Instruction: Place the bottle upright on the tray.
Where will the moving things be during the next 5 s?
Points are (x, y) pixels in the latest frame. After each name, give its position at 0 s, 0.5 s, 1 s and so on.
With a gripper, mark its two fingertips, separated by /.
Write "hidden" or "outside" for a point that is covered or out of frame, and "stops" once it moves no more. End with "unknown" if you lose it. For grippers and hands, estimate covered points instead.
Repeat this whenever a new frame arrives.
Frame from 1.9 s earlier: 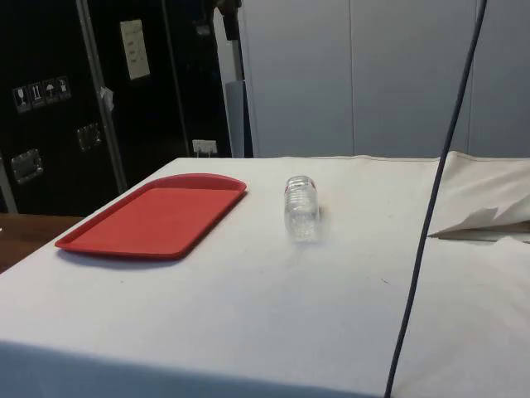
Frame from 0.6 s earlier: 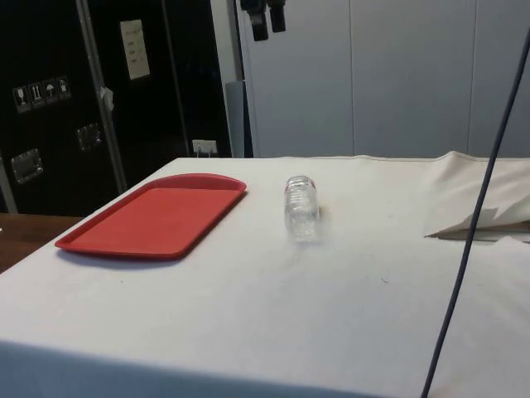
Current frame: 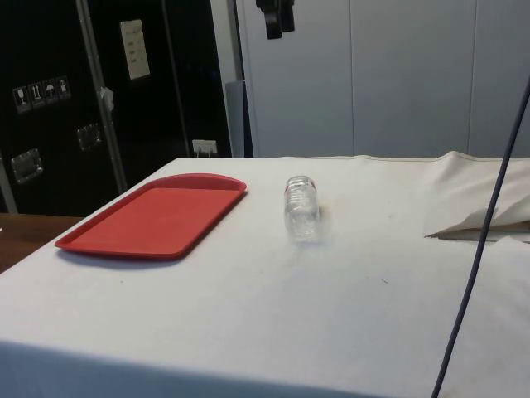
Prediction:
black two-finger gripper: (275, 38)/(288, 31) (274, 49)/(288, 41) (278, 62)/(292, 53) (282, 74)/(296, 65) (282, 88)/(296, 77) (283, 103)/(297, 92) (283, 117)/(299, 105) (284, 126)/(304, 112) (282, 129)/(306, 114) (280, 134)/(310, 119) (279, 143)/(312, 128)

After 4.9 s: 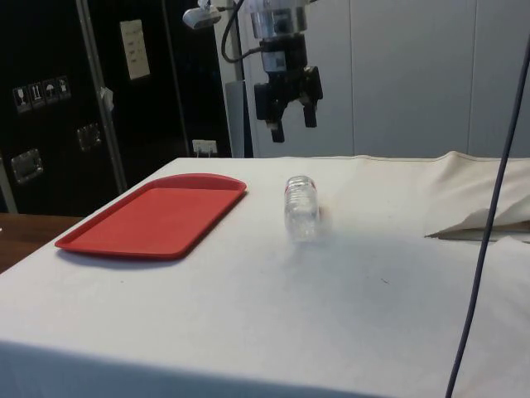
black two-finger gripper: (279, 141)/(311, 126) (277, 151)/(313, 136) (277, 159)/(316, 144) (277, 167)/(318, 152) (277, 170)/(319, 156) (276, 173)/(321, 160) (276, 171)/(322, 161) (276, 170)/(323, 161) (272, 174)/(320, 166) (270, 179)/(318, 171) (270, 180)/(318, 172)

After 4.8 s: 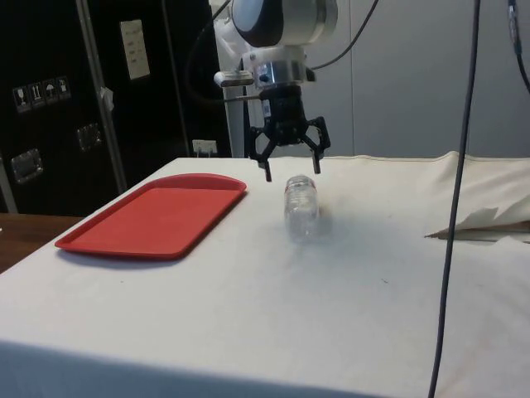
black two-finger gripper: (269, 181)/(317, 173) (271, 178)/(319, 171) (273, 177)/(320, 171) (275, 184)/(321, 178) (277, 190)/(323, 184) (279, 195)/(326, 188) (280, 197)/(326, 191) (281, 203)/(328, 195) stops

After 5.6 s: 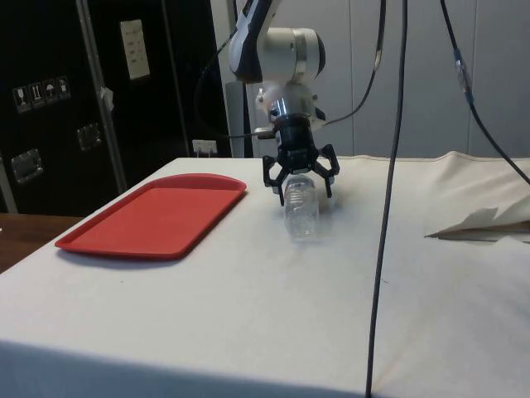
clear plastic bottle: (301, 206) (304, 203) (309, 197) (307, 192) (297, 173) (283, 153) (269, 137) (262, 129) (252, 116) (238, 110) (226, 109)
black two-finger gripper: (282, 205)/(330, 197) (287, 204)/(325, 198) (295, 204)/(319, 200) (293, 199)/(317, 195) (284, 180)/(309, 176) (271, 159)/(296, 155) (259, 142)/(284, 138) (249, 132)/(276, 128) (239, 120)/(267, 115) (226, 113)/(253, 108) (214, 109)/(242, 103)

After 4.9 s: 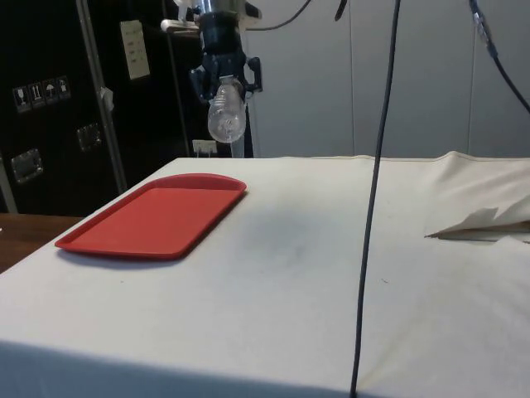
clear plastic bottle: (228, 109) (219, 109) (217, 108) (216, 107) (215, 106) (215, 104) (215, 102) (214, 101) (210, 99) (205, 95) (200, 91)
black two-finger gripper: (215, 110)/(243, 104) (208, 106)/(235, 99) (206, 103)/(233, 97) (204, 101)/(232, 94) (203, 98)/(230, 91) (202, 95)/(230, 87) (201, 93)/(229, 83) (199, 90)/(228, 80) (195, 86)/(224, 77) (190, 80)/(220, 74) (185, 75)/(215, 70)

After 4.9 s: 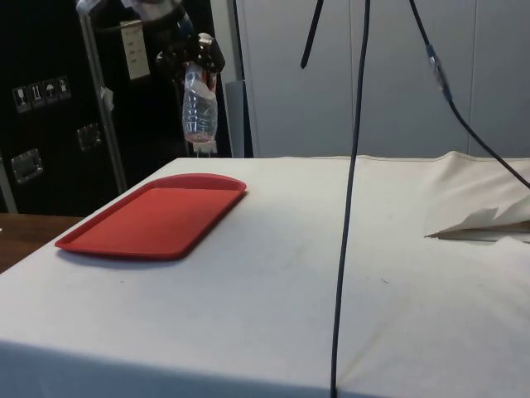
clear plastic bottle: (201, 91) (197, 88) (189, 87) (181, 91) (176, 104) (171, 122) (167, 139) (167, 151) (168, 159) (170, 166) (171, 172)
black two-finger gripper: (185, 76)/(216, 71) (181, 70)/(213, 67) (174, 66)/(205, 66) (166, 70)/(197, 73) (161, 84)/(191, 88) (156, 102)/(186, 107) (152, 121)/(183, 125) (151, 134)/(182, 136) (152, 144)/(183, 144) (154, 151)/(184, 150) (156, 158)/(186, 157)

